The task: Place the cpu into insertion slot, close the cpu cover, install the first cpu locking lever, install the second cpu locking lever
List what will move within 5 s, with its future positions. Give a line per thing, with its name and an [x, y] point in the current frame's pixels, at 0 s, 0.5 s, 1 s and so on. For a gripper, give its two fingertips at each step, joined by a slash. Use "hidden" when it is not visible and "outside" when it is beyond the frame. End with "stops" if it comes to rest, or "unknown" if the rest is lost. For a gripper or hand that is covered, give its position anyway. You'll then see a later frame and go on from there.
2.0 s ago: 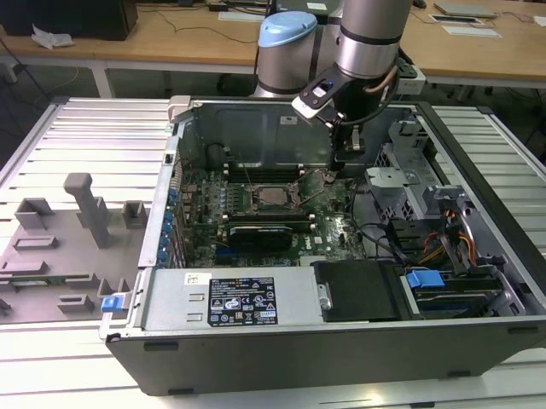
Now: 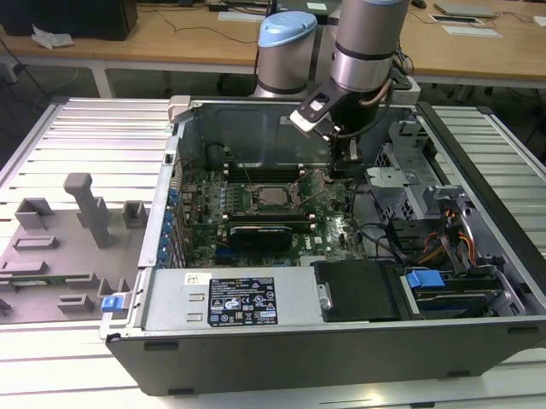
metal CPU socket cover: [309, 187] [309, 187] [309, 187] [309, 187] [307, 187] [304, 186] [300, 186] [296, 186] [293, 186] [280, 194] [275, 197]
gripper: [335, 177]/[335, 176] [334, 179]/[334, 178] [333, 181]/[333, 181] [332, 182]/[332, 182] [330, 181]/[330, 181] [326, 180]/[326, 180] [319, 180]/[319, 180] [313, 180]/[313, 180] [302, 180]/[302, 179] [296, 179]/[296, 179] [292, 180]/[292, 180]

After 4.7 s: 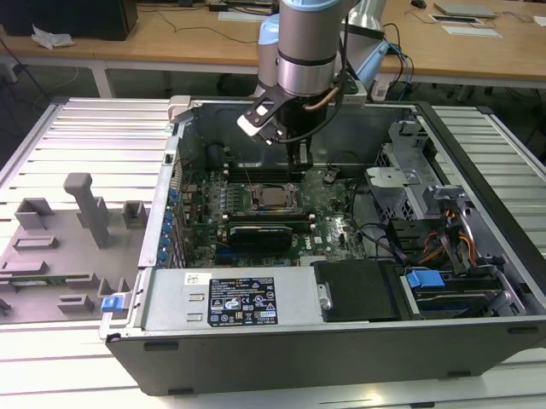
gripper: [294, 179]/[294, 179] [290, 180]/[290, 180] [283, 182]/[283, 182] [279, 184]/[278, 184] stops

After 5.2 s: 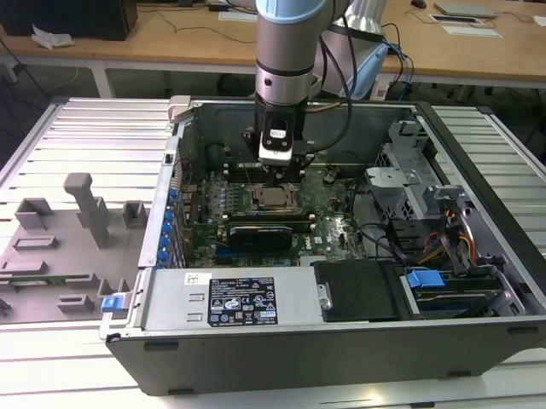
gripper: [274, 184]/[274, 184] [274, 184]/[273, 184] [273, 184]/[273, 184] [273, 184]/[272, 184] [272, 184]/[272, 184] [274, 184]/[274, 184] [277, 185]/[276, 185] [275, 188]/[275, 188] [273, 191]/[273, 191] [271, 193]/[271, 193] [266, 193]/[265, 193]

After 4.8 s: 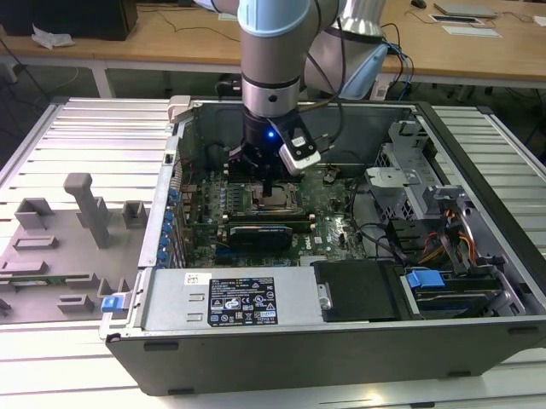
metal CPU locking lever: [250, 186] [250, 186] [250, 186] [250, 187] [251, 188] [255, 192] [262, 197] [268, 203] stops
gripper: [269, 193]/[268, 193] [265, 194]/[265, 194] [264, 194]/[263, 194] [261, 195]/[260, 195] [259, 196]/[258, 196] [258, 197]/[258, 197] [258, 198]/[258, 198] stops

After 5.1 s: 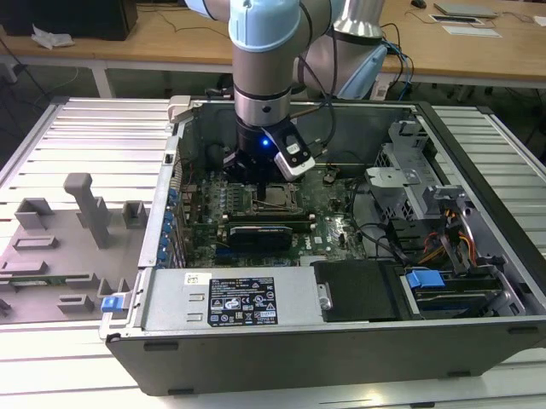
gripper: [261, 195]/[261, 195] [259, 195]/[258, 195] [258, 196]/[258, 196] [260, 196]/[259, 196] [262, 195]/[262, 195] [263, 190]/[262, 191] [271, 190]/[270, 190] [274, 189]/[274, 189] [275, 181]/[275, 181] stops

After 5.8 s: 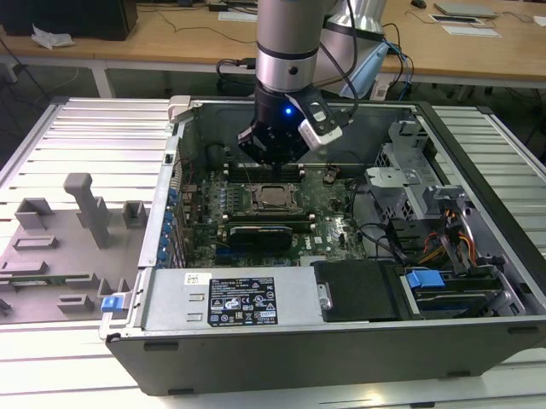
gripper: [275, 178]/[274, 178] [270, 178]/[269, 178] [266, 178]/[266, 178] [262, 178]/[261, 178] [252, 177]/[252, 177] [247, 177]/[246, 177] [241, 175]/[241, 175] [240, 173]/[239, 173] [239, 172]/[239, 172] [236, 168]/[236, 168] [234, 163]/[234, 163]

